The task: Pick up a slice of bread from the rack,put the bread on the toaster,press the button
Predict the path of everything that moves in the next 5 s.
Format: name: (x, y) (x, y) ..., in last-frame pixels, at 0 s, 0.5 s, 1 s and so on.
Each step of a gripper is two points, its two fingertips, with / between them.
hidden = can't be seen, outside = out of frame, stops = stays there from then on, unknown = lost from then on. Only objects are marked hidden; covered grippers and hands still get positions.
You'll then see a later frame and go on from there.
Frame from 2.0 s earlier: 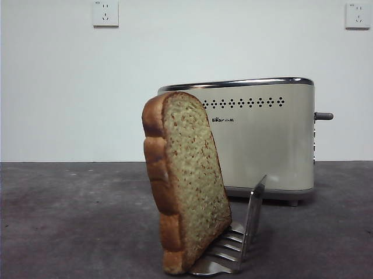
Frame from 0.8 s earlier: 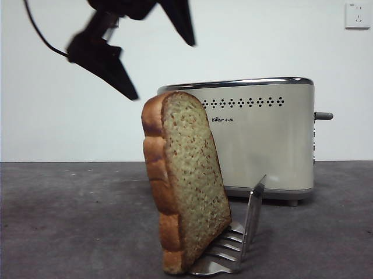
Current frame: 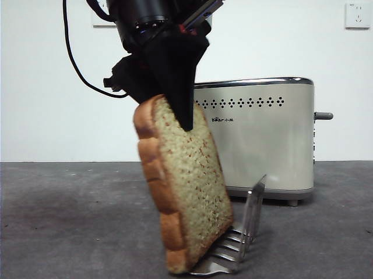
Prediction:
slice of bread: (183, 182) (180, 166) (213, 39) (220, 12) (226, 20) (222, 46) (222, 64) (231, 82) stops
left gripper: (174, 134)/(188, 130) (173, 121)/(184, 118) (197, 12)/(206, 9) outside outside (211, 25)/(214, 22) (218, 53)/(221, 50) (230, 72)/(234, 68) (231, 77)/(243, 63) outside outside

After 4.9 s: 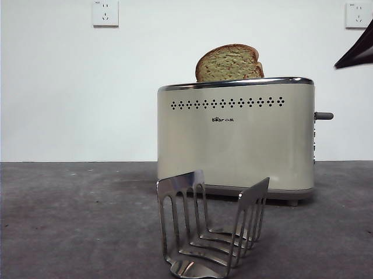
slice of bread: (230, 83) (230, 83) (234, 92) (234, 111) (234, 115) (234, 115) (234, 116) (234, 99) (234, 93) stops
grey toaster lever: (324, 116) (324, 116) (324, 123) (323, 141) (323, 151) (323, 152) (323, 151) (323, 130) (323, 123) stops
right gripper: (335, 66)/(336, 68) (326, 104)/(327, 106) (323, 116)/(325, 119) (323, 134)/(325, 137) (322, 143)/(323, 146) (320, 144)/(322, 147) (319, 144)/(321, 147) (324, 118)/(326, 120) outside outside outside

